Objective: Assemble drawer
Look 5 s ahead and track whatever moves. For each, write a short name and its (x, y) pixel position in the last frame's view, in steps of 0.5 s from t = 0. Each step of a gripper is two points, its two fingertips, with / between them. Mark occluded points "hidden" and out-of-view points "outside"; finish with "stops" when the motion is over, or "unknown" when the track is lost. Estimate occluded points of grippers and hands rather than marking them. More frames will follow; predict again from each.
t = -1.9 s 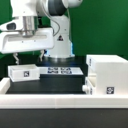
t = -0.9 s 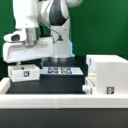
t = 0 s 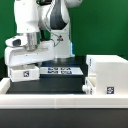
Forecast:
white drawer with knob: (24, 73) (22, 74) (32, 70) (39, 70) (40, 71) (49, 72) (58, 73) (67, 74) (73, 74) (74, 74) (77, 75)
gripper: (29, 74)/(35, 73) (32, 74)/(33, 74) (42, 70)/(43, 70) (48, 69)/(49, 69) (47, 70)/(48, 69) (51, 71)/(51, 71) (56, 71)/(56, 71) (62, 73)/(62, 72) (66, 72)/(66, 72) (68, 72)/(67, 72) (70, 73)/(70, 73)

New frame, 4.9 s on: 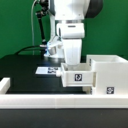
white drawer with knob: (77, 75) (78, 75) (78, 75) (79, 76) (79, 76) (79, 76) (80, 76) (80, 77) (82, 76) stops
gripper: (70, 73)/(69, 72) (70, 73)/(70, 73) (71, 74)/(71, 73) (72, 74)/(72, 73) (72, 74)/(72, 74) (72, 74)/(71, 74) (72, 75)/(72, 74) (73, 75)/(73, 74) (75, 75)/(75, 74) (75, 75)/(75, 74) (77, 77)/(75, 71)

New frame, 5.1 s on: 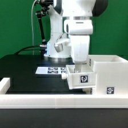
white drawer with knob: (82, 77) (82, 77) (82, 77) (82, 77) (82, 77) (84, 76) (92, 75) (92, 75) (95, 76) (101, 75) (103, 75)
gripper: (78, 75)/(75, 70) (70, 59)/(69, 55) (59, 61)/(59, 57) (55, 73)/(54, 67) (58, 82)/(56, 75) (67, 82)/(66, 74) (76, 82)/(74, 74) (75, 82)/(73, 74) (79, 82)/(75, 75) (83, 82)/(79, 75) (85, 83)/(80, 75)

